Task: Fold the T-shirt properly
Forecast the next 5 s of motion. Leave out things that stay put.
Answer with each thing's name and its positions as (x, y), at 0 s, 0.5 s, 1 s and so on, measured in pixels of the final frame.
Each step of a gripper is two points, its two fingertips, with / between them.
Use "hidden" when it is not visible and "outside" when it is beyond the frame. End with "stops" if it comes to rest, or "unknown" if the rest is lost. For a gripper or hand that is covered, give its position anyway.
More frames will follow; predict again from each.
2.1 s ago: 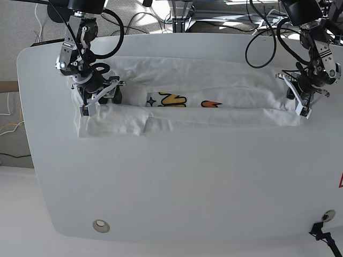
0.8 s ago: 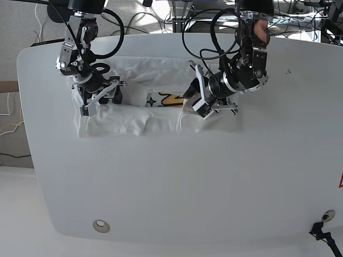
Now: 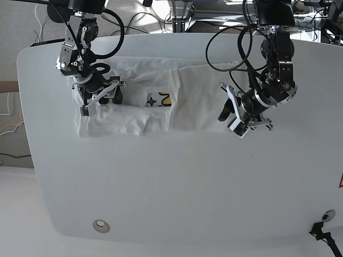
white T-shirt: (157, 95) (158, 95) (159, 95) (159, 95) (161, 95) (163, 94) (164, 94) (170, 95) (189, 98) (207, 100) (215, 99)
robot's left gripper: (226, 127)/(220, 122) (184, 116)/(184, 116) (206, 129)/(206, 129) (234, 111)/(226, 105) (228, 105)/(226, 104) (233, 105)/(231, 104) stops
robot's right gripper: (119, 104)/(108, 104) (122, 104)/(110, 104) (122, 104)/(110, 104) (122, 104)/(110, 104) (117, 116)/(105, 116) (88, 118)/(65, 110) (114, 110)/(94, 104) (112, 105)/(110, 105) (174, 110)/(172, 111) (217, 114)/(215, 114) (228, 105)/(220, 109)

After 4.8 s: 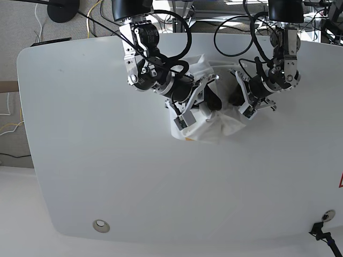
white T-shirt: (208, 99) (222, 99) (225, 99) (225, 99) (225, 99) (225, 99) (226, 99) (227, 99) (228, 99) (233, 101) (233, 101)
robot's left gripper: (232, 105)/(230, 104) (249, 114)/(247, 113) (287, 144)/(284, 143) (276, 128)/(274, 127) (276, 128)/(274, 126) (276, 124)/(274, 123) (282, 132)/(279, 131) (281, 131)/(279, 130) (282, 130)/(279, 129) (274, 139)/(271, 138) (252, 112)/(250, 111)
robot's right gripper: (218, 110)/(216, 111) (249, 102)/(231, 115) (215, 105)/(197, 120) (185, 101)/(184, 102) (203, 89)/(203, 89) (239, 95)/(238, 95) (225, 138)/(224, 138) (209, 118)/(209, 118) (238, 128)/(238, 128) (221, 149)/(221, 150) (209, 128)/(209, 128)

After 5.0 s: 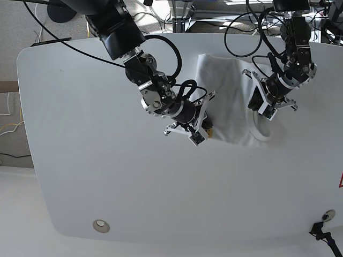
white T-shirt: (233, 101) (229, 104) (220, 103) (217, 103) (212, 104) (207, 105) stops
robot's left gripper: (252, 112)/(250, 111) (241, 120)/(239, 118) (241, 143)/(239, 141) (240, 105)/(238, 104) (226, 128)/(224, 126) (240, 138)/(238, 137) (246, 101)/(243, 100) (263, 44)/(261, 43) (253, 12)/(251, 12) (239, 6)/(237, 6) (240, 10)/(239, 10)
robot's right gripper: (209, 128)/(209, 128) (196, 114)/(196, 114) (184, 132)/(183, 133) (202, 139)/(201, 139) (175, 115)/(175, 115) (162, 125)/(162, 125) (109, 108)/(108, 108) (114, 34)/(114, 34) (121, 1)/(120, 1) outside (127, 9)/(127, 9)

